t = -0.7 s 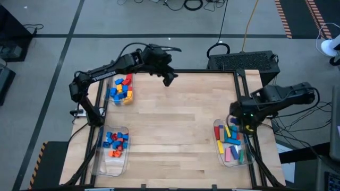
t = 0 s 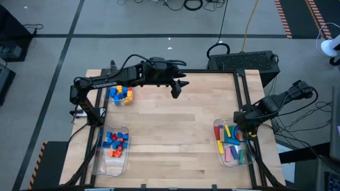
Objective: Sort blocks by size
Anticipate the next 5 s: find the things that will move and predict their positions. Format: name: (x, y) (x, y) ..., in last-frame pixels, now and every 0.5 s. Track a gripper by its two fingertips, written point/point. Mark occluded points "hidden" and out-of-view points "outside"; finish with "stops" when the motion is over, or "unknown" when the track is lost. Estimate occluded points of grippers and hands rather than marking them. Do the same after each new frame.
long dark blue block: (235, 133) (231, 136) (227, 139) stops
robot's left gripper: (186, 75)/(189, 82) (187, 77)/(190, 83) (180, 80)/(181, 85) (153, 80)/(153, 80) (140, 80)/(140, 80) (143, 90)/(143, 90) (136, 98)/(136, 98) (131, 104)/(131, 104) (131, 109)/(131, 109) (132, 107)/(132, 107) (134, 109)/(134, 109)
robot's right gripper: (242, 130)/(243, 127) (230, 134)/(231, 129) (218, 128)/(218, 124) (219, 114)/(219, 114) (246, 98)/(246, 98) (235, 109)/(235, 109) (222, 113)/(222, 113) (217, 115)/(217, 115) stops

